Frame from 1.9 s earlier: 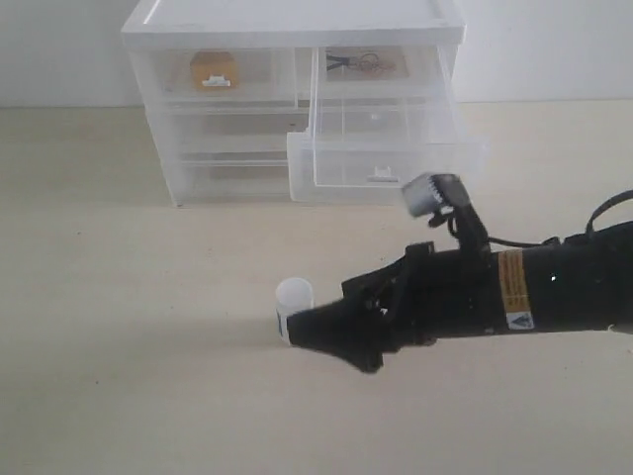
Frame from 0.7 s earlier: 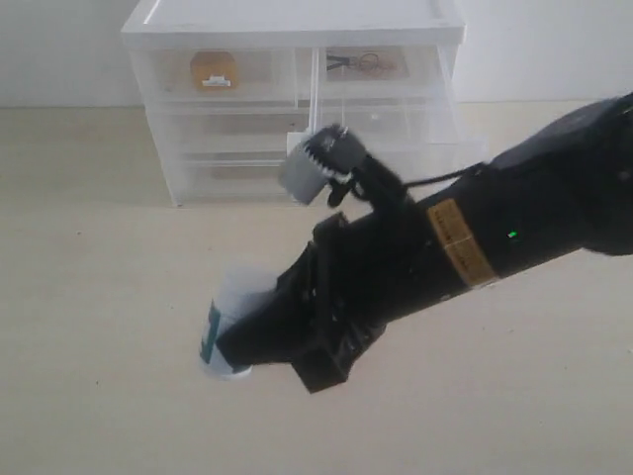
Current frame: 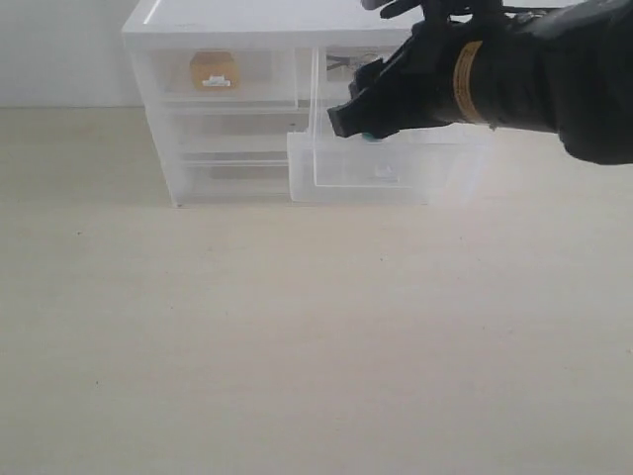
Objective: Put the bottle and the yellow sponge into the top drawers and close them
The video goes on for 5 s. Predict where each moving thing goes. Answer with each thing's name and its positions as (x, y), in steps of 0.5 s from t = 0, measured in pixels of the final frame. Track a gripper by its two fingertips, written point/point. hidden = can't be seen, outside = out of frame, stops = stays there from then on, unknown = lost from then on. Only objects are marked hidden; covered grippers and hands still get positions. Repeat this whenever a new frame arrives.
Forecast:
white bottle with teal label: (378, 103) (367, 142) (367, 142) (367, 142) (367, 142) (367, 142) (381, 123) (398, 124) (388, 135) (362, 138) (352, 140)
robot's right gripper: (334, 102)/(395, 74) (373, 68)/(377, 65) (337, 123)/(339, 121) (348, 61)/(350, 60) (330, 126)/(333, 125) (359, 120)/(361, 119) (352, 125)/(354, 124) (357, 67)/(360, 66) (379, 12)/(395, 9) (354, 130)/(366, 127) (371, 179)/(383, 172)

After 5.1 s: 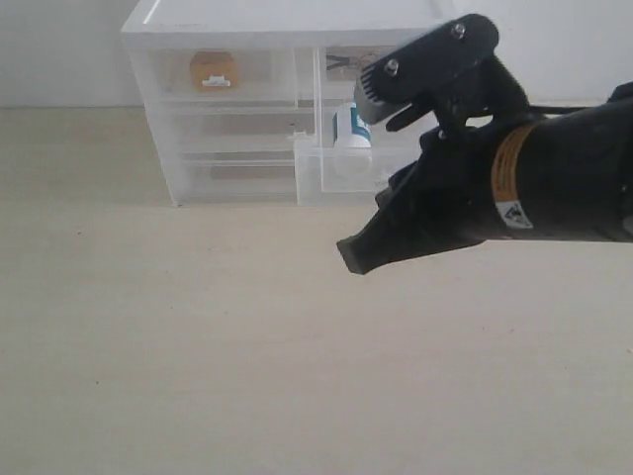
white bottle with teal label: (352, 140) (352, 109) (347, 109) (347, 109) hidden (342, 66) stops
small clear plastic drawer: (390, 144) (384, 115) (380, 116) (378, 109) (370, 79) stops
robot's right gripper: (373, 209)/(384, 201) (362, 125)/(374, 118) (348, 81)/(360, 75) (354, 143)/(364, 136) (355, 79)/(365, 74) (443, 124)/(456, 120) (611, 283)/(625, 281) (582, 346)/(592, 338) outside outside outside

